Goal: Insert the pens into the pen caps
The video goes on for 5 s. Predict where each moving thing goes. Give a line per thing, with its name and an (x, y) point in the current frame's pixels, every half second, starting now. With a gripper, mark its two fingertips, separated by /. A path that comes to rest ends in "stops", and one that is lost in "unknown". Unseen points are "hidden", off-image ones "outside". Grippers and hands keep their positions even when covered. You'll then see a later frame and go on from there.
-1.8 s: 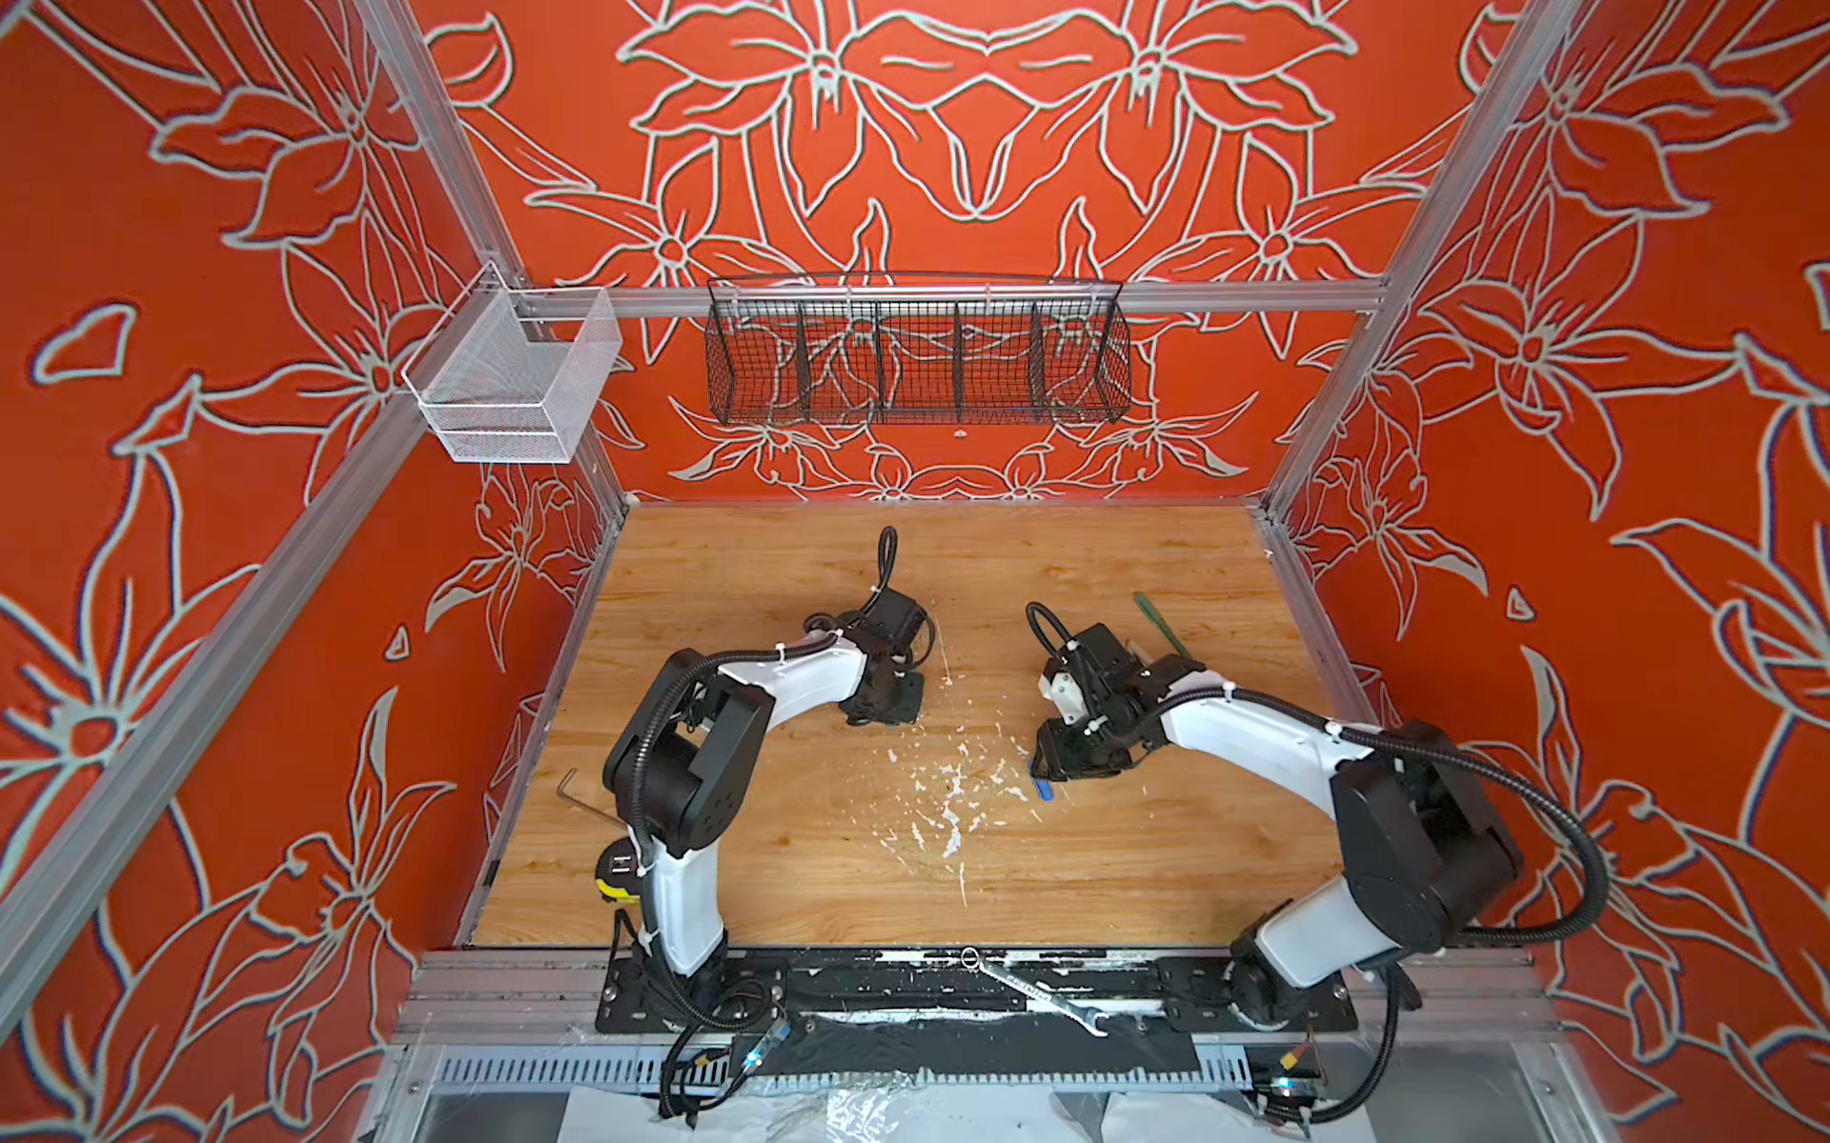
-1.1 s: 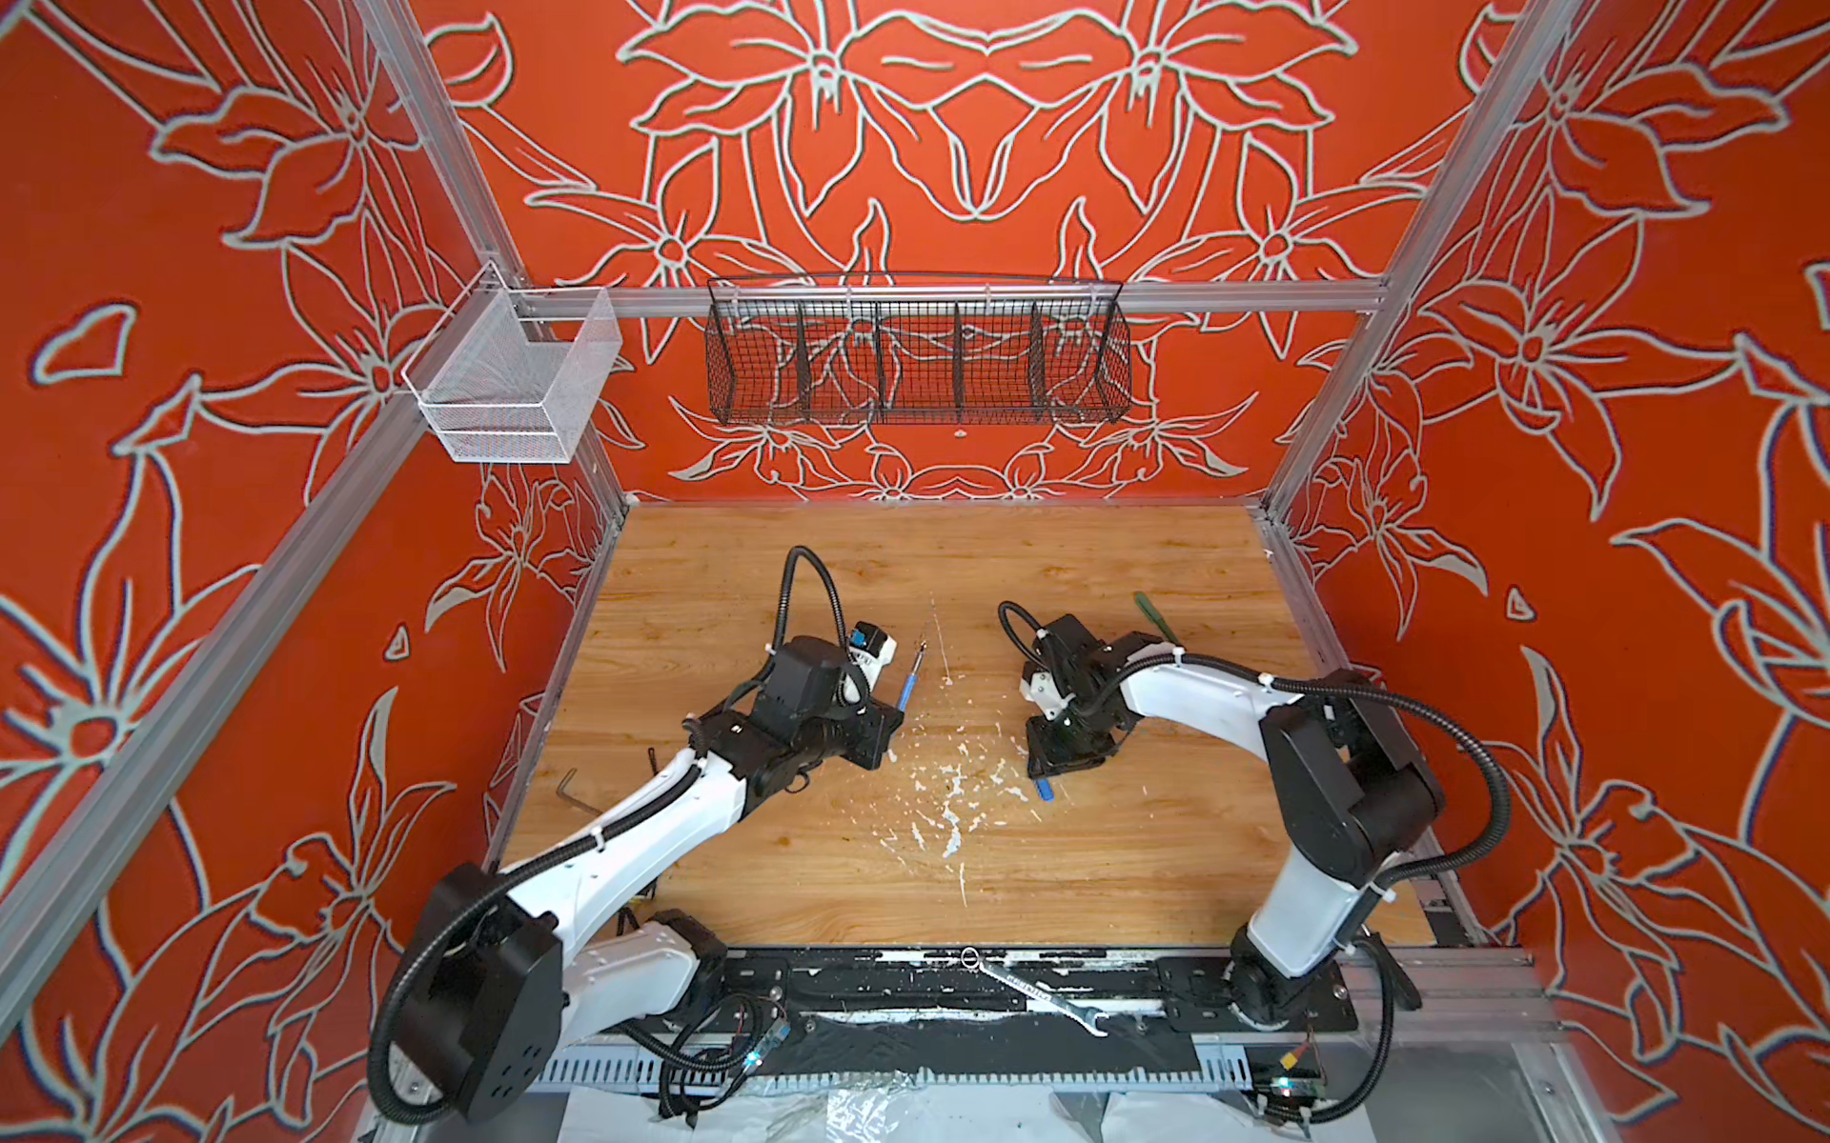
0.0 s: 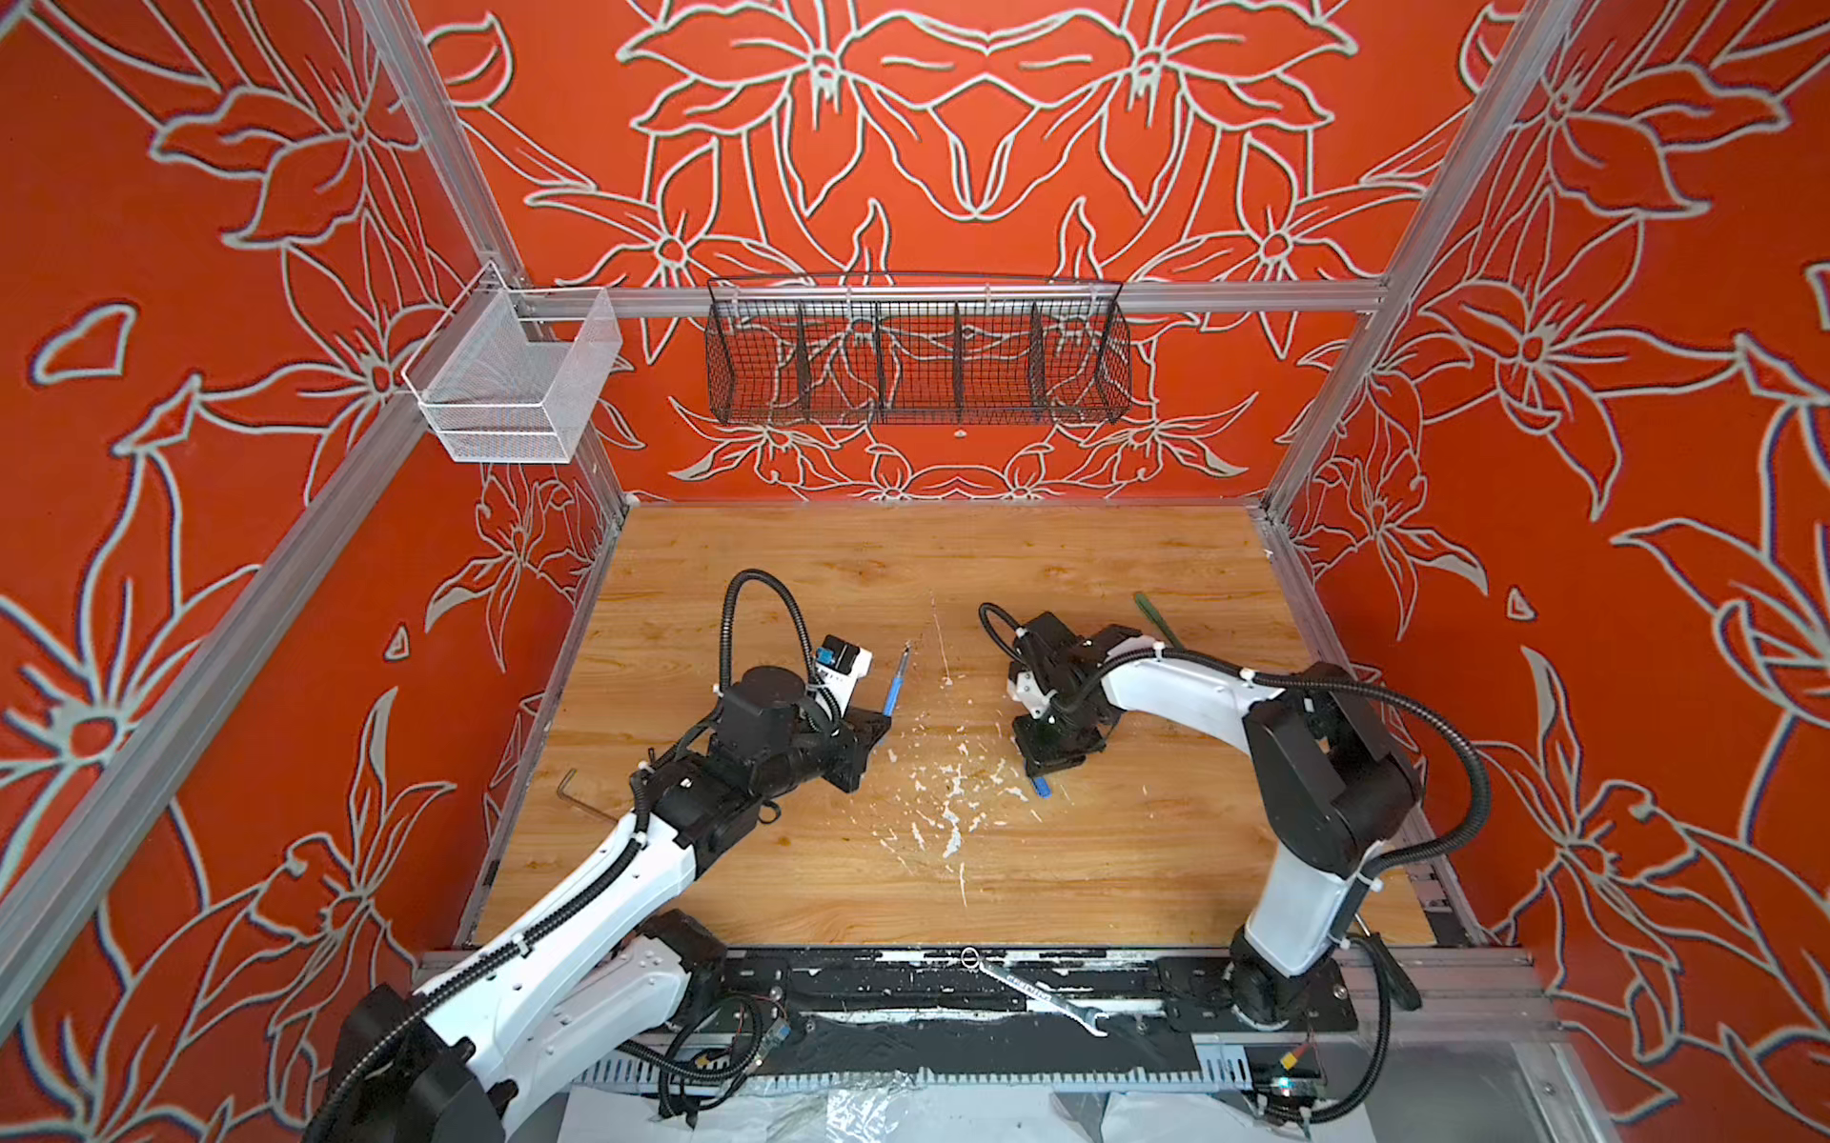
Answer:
blue pen: (895, 683) (909, 686) (961, 692) (972, 700) (964, 689) (964, 685) (964, 683) (964, 682) (965, 678) (968, 664) (971, 639)
blue pen cap: (1041, 783) (1032, 717) (1049, 620) (1029, 594) (998, 612) (991, 624) (987, 632) (985, 630) (985, 628) (987, 620) (987, 606)
left gripper: (889, 717)/(884, 726) (904, 717)/(901, 726) (944, 720)/(946, 732) (952, 726)/(958, 737) (944, 714)/(949, 726) (944, 713)/(949, 724) (944, 712)/(949, 723) (944, 710)/(949, 722) (945, 708)/(951, 719) (948, 695)/(954, 706) (951, 668)/(960, 677)
right gripper: (1029, 774)/(1047, 772) (1024, 697)/(1035, 720) (1049, 609)/(1047, 623) (1035, 583)/(1026, 594) (1004, 603)/(995, 612) (998, 615)/(990, 624) (995, 623)/(987, 632) (994, 622)/(985, 630) (993, 618)/(985, 628) (991, 621)/(981, 636) (980, 637)/(967, 661)

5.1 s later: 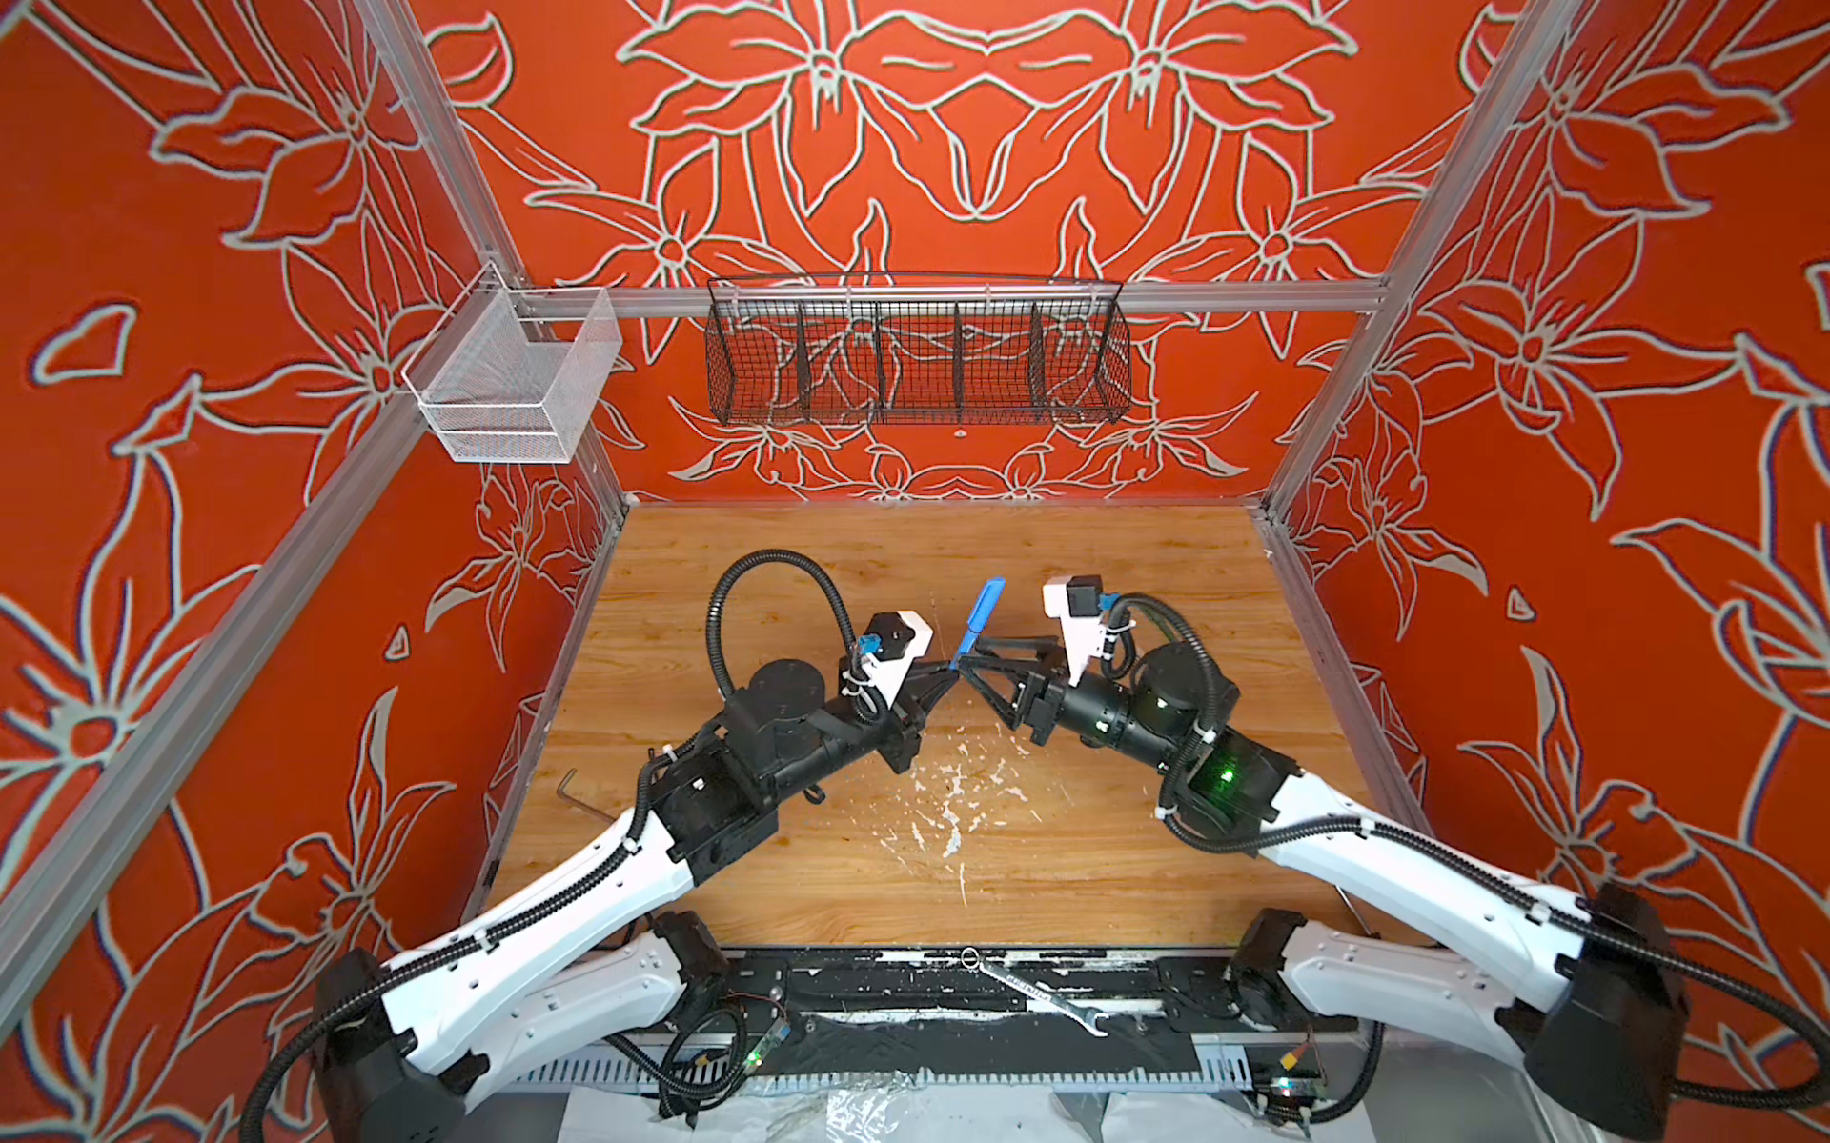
left gripper: (952, 663)/(961, 672) (952, 672)/(961, 680) (955, 677)/(964, 686) (936, 664)/(965, 691) (938, 666)/(972, 704) (961, 686)/(981, 720) (959, 686)/(981, 716) stops

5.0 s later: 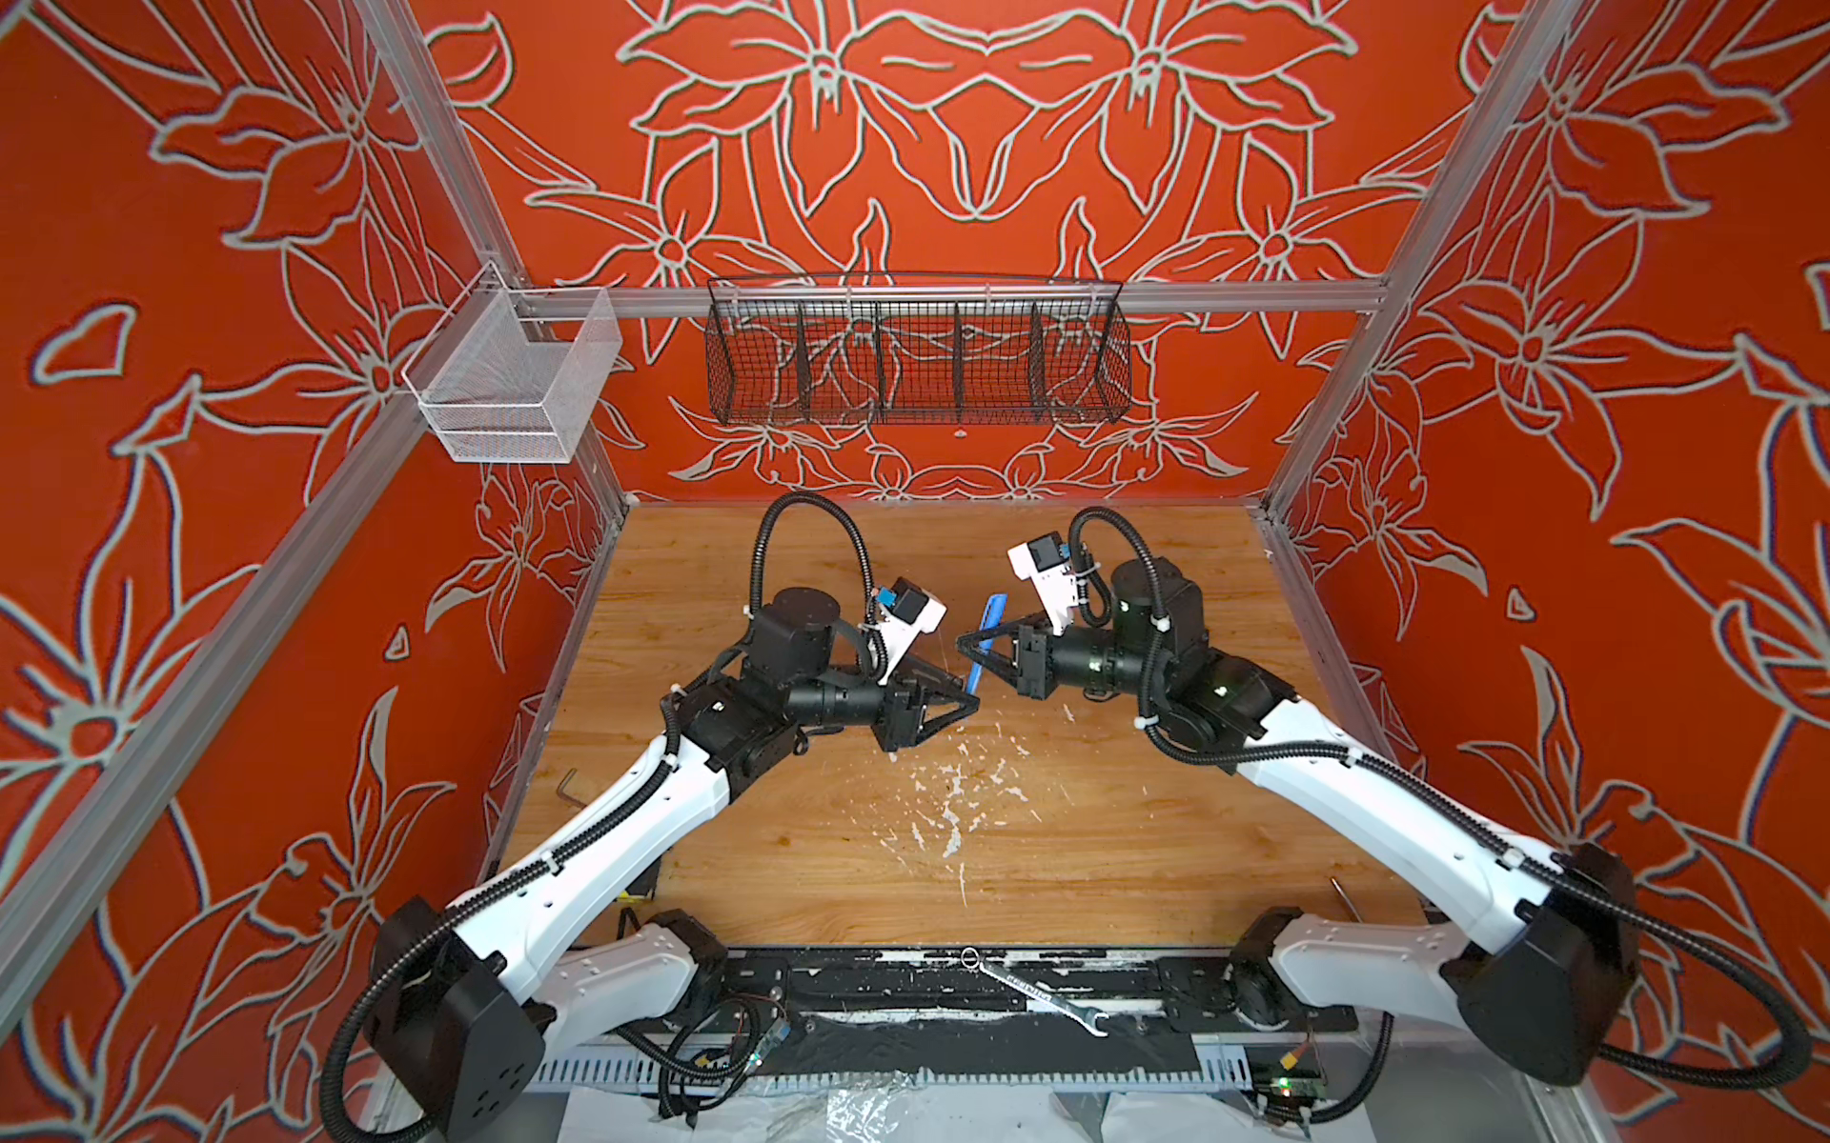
right gripper: (969, 632)/(961, 646) (969, 626)/(961, 640) (966, 625)/(958, 636) (966, 614)/(958, 626) (965, 614)/(956, 626) (961, 614)/(953, 626) (967, 618)/(957, 630) (1010, 624)/(987, 644) (1016, 594)/(993, 611) (986, 588)/(972, 602) (978, 577)/(966, 588)

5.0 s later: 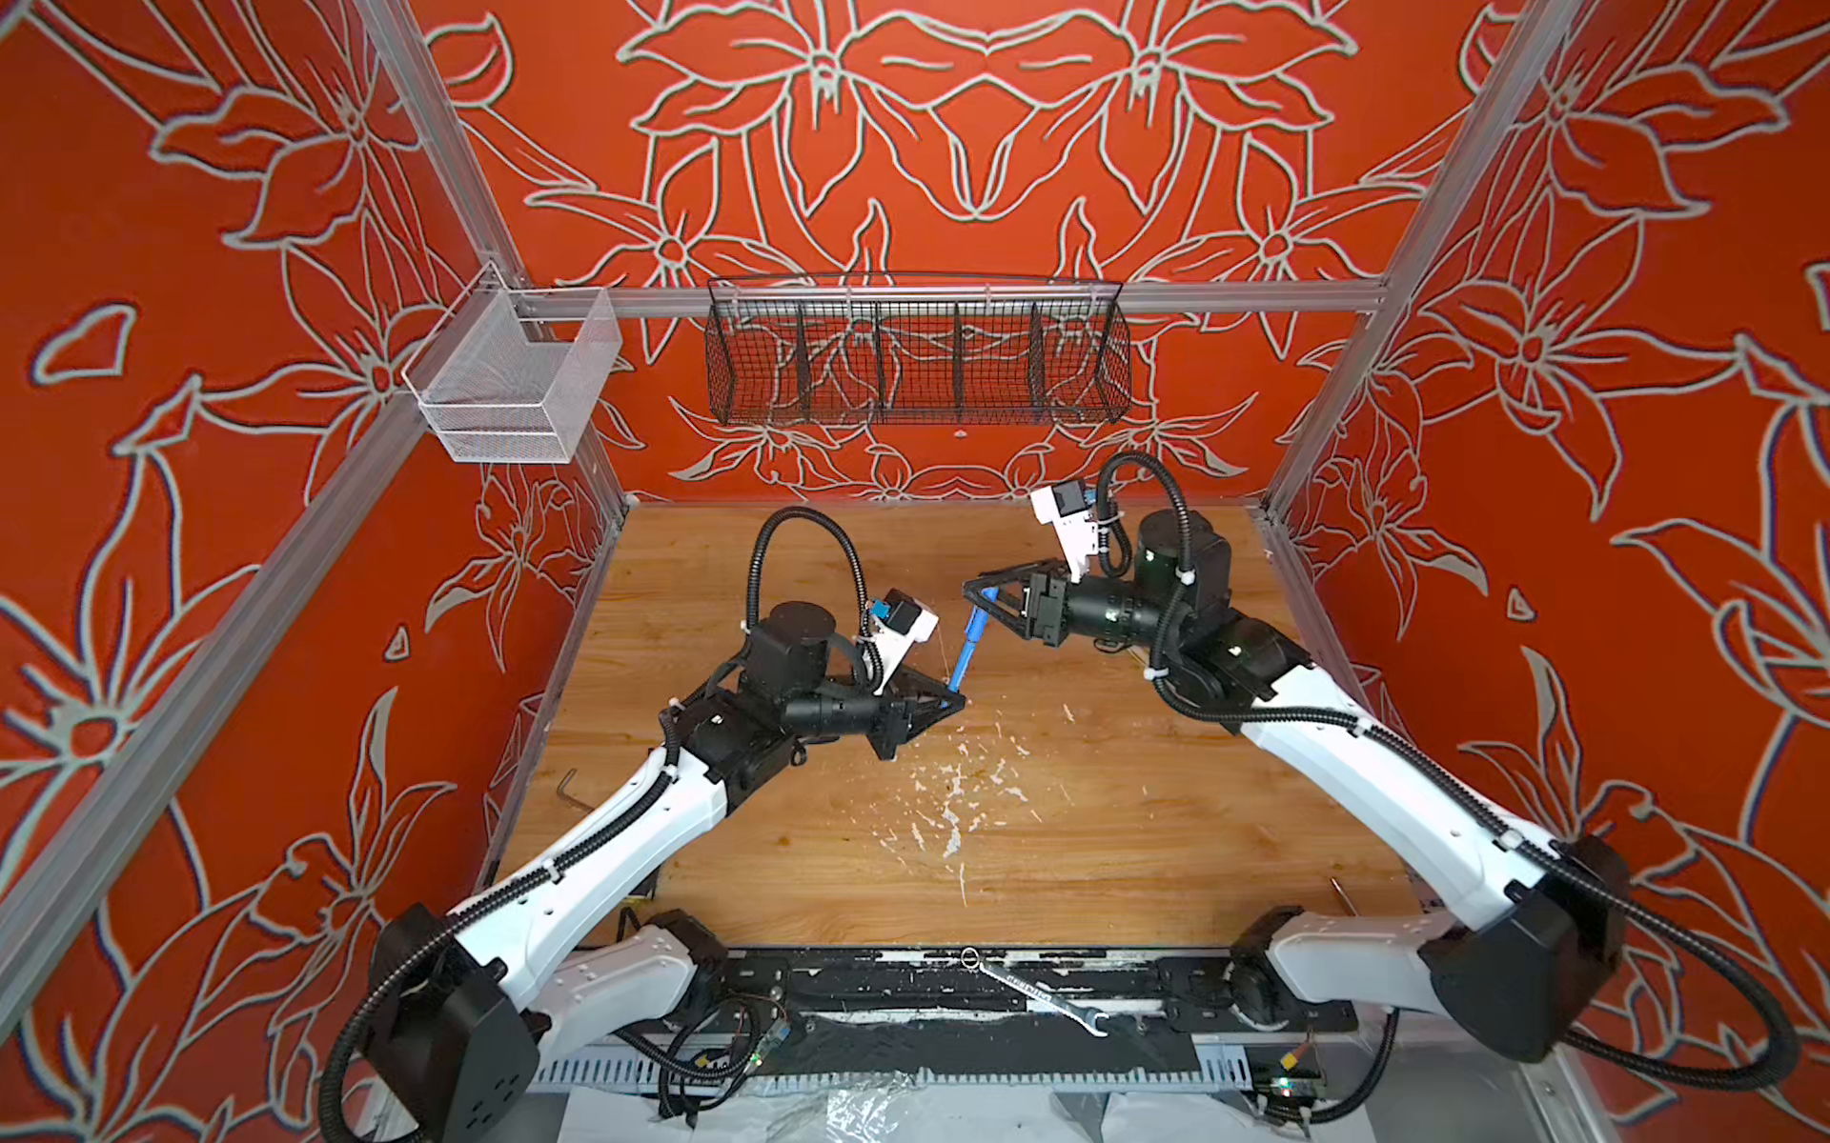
blue pen: (969, 649) (972, 645) (982, 624) (987, 607) (987, 613) (969, 614) (947, 617) (956, 638) (964, 645) (967, 636) (974, 616)
blue pen cap: (984, 609) (986, 602) (998, 583) (1009, 573) (1009, 583) (989, 582) (962, 579) (973, 598) (981, 608) (987, 602) (989, 579)
left gripper: (955, 689)/(966, 700) (957, 685)/(969, 696) (966, 662)/(977, 672) (966, 638)/(975, 650) (966, 645)/(975, 656) (953, 646)/(960, 658) (935, 652)/(941, 663) (941, 672)/(950, 683) (947, 680)/(955, 688) (950, 674)/(958, 685) (959, 653)/(969, 663)
right gripper: (978, 577)/(966, 589) (980, 571)/(970, 582) (992, 554)/(986, 565) (1004, 543)/(998, 554) (1006, 555)/(1000, 567) (1013, 580)/(1000, 592) (1013, 604)/(988, 616) (986, 599)/(967, 613) (984, 577)/(970, 591) (984, 573)/(975, 585) (988, 549)/(979, 560)

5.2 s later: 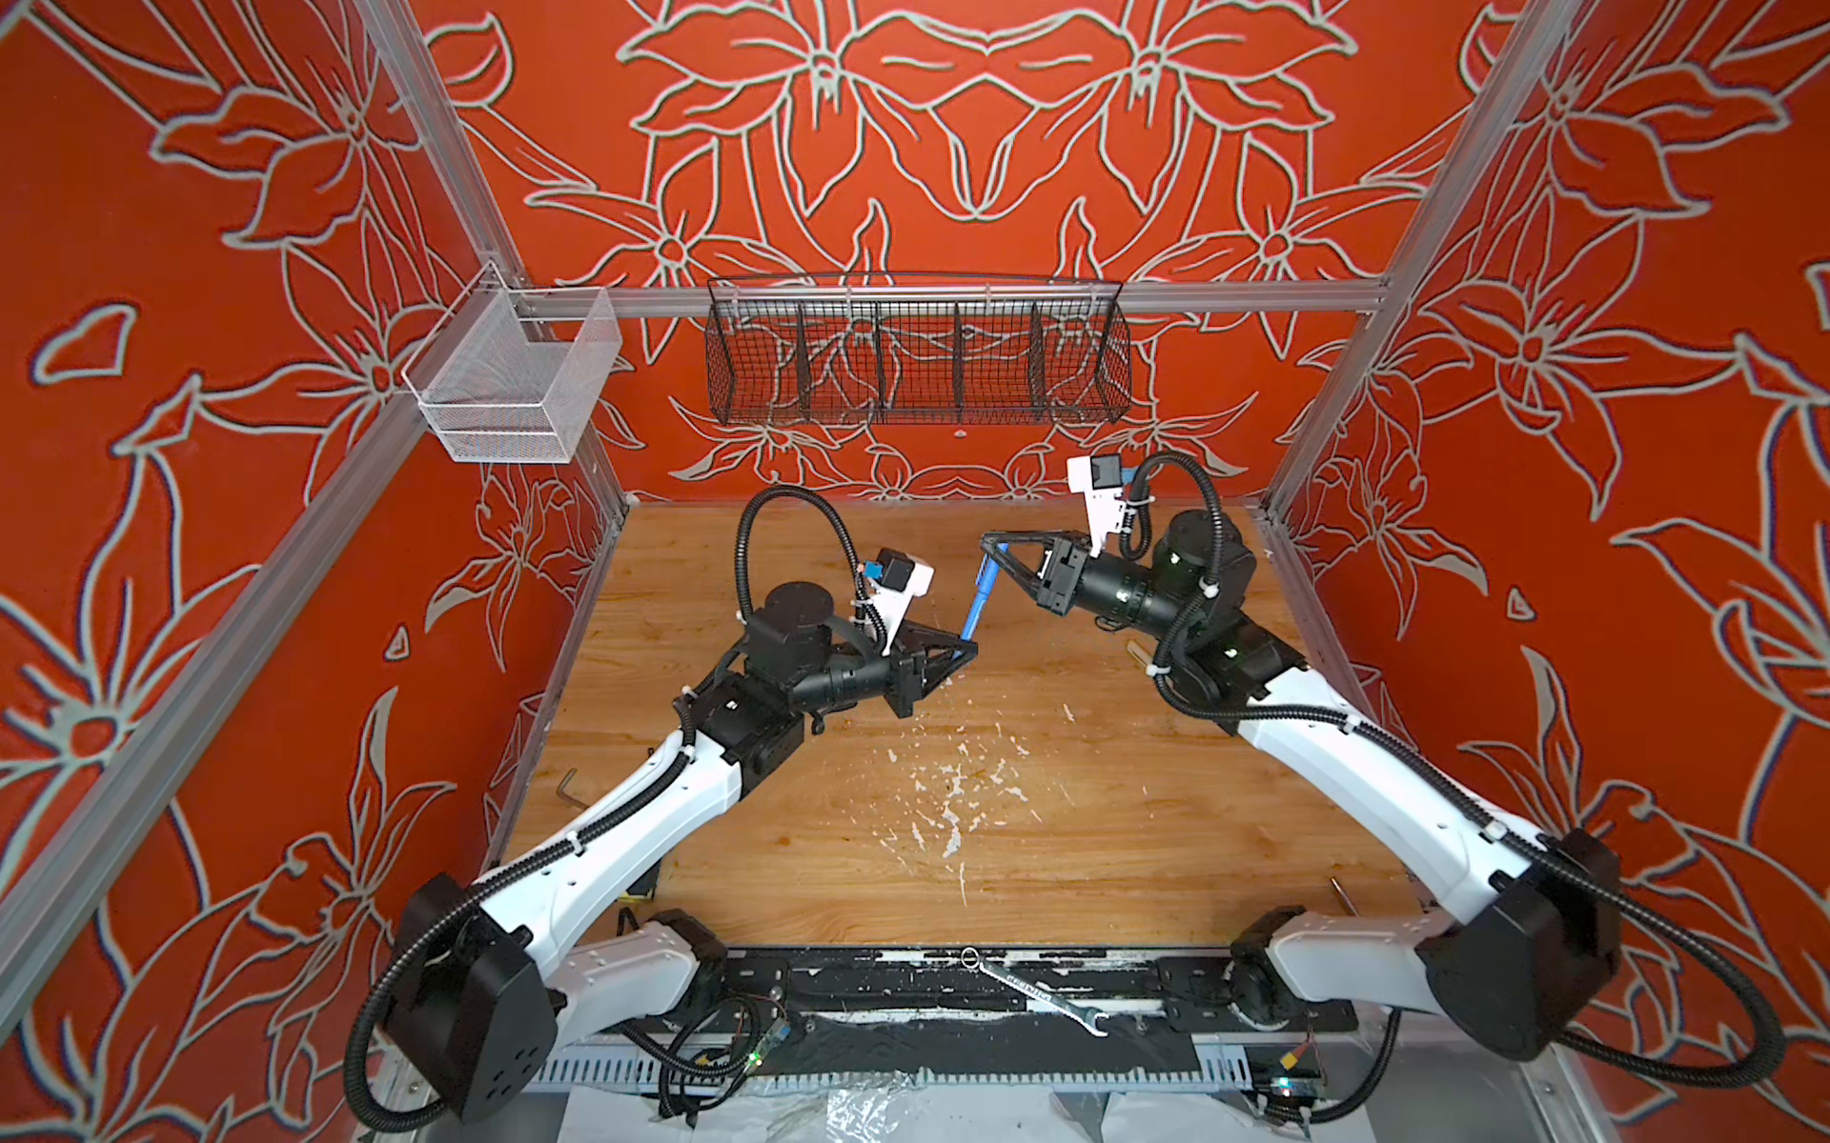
blue pen: (978, 603) (992, 592) (997, 588) (1000, 593) (993, 628) (1008, 657) (1054, 679) (1101, 700) stops
blue pen cap: (992, 566) (1006, 554) (1011, 554) (1014, 559) (1009, 585) (1021, 611) (1057, 637) (1092, 663) stops
left gripper: (966, 640)/(978, 649) (978, 626)/(987, 637) (981, 623)/(990, 634) (983, 618)/(991, 629) (978, 605)/(983, 616) (954, 613)/(956, 632) (902, 652)/(899, 689) (849, 692)/(843, 746) (841, 692)/(838, 746) (836, 687)/(833, 746) (792, 668)/(805, 723)
right gripper: (992, 534)/(984, 546) (1004, 523)/(995, 534) (1010, 523)/(1003, 534) (1014, 528)/(1008, 539) (1007, 553)/(1004, 565) (1017, 582)/(1017, 592) (1050, 615)/(1058, 622) (1084, 649)/(1098, 652) (1087, 657)/(1104, 660) (1079, 660)/(1106, 660) (1105, 624)/(1118, 646)

